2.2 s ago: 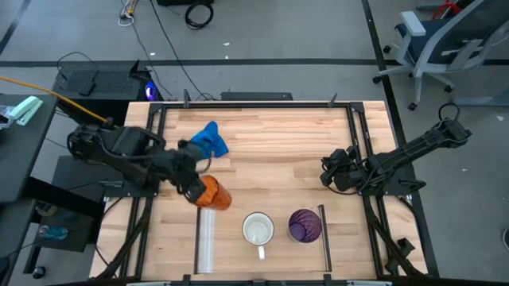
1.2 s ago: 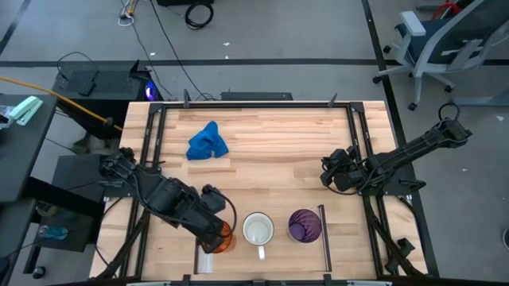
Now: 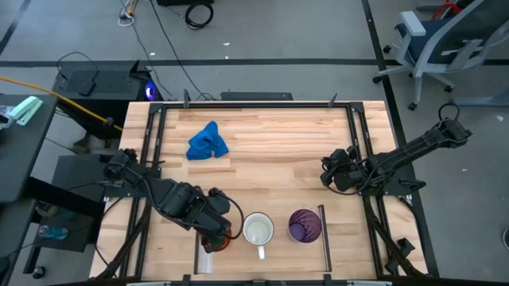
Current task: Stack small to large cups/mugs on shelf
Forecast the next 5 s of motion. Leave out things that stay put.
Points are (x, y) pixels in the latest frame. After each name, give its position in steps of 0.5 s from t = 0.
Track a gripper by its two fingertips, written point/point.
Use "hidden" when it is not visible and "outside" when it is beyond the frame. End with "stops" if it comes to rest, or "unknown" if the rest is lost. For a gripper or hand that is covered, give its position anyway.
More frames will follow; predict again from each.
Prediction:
robot's left gripper: (214, 223)/(214, 224) (213, 223)/(214, 225) (214, 221)/(215, 222) (212, 220)/(214, 224) (208, 216)/(211, 222) (207, 193)/(209, 199) (202, 131)/(205, 136) (206, 114)/(208, 117) (222, 109)/(222, 109) (211, 93)/(212, 94) (191, 70)/(192, 71)
robot's right gripper: (322, 160)/(323, 158) (322, 160)/(323, 158) (322, 160)/(323, 158) (322, 160)/(323, 158) (322, 160)/(323, 159) (322, 160)/(323, 159) (322, 161)/(323, 159) (321, 161)/(323, 159) (314, 158)/(316, 156) (324, 131)/(325, 129) (365, 97)/(367, 94)

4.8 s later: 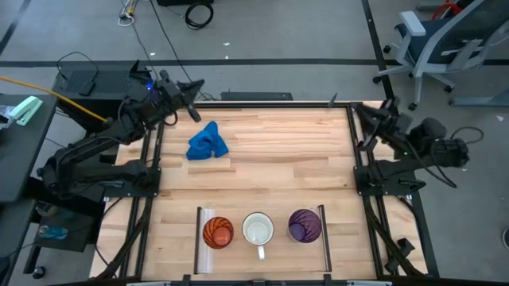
robot's left gripper: (203, 80)/(203, 80) (173, 70)/(174, 70) (129, 84)/(129, 84) (104, 100)/(104, 100) (123, 104)/(123, 104) (155, 105)/(156, 107) (172, 114)/(172, 114) (179, 119)/(180, 119) (179, 118)/(180, 119) (182, 122)/(182, 122) (182, 122)/(182, 122)
robot's right gripper: (351, 110)/(352, 107) (378, 88)/(380, 85) (395, 85)/(397, 82) (405, 87)/(406, 86) (398, 99)/(399, 99) (352, 119)/(352, 118) (330, 138)/(330, 137) (322, 145)/(322, 145) (320, 146)/(321, 146) stops

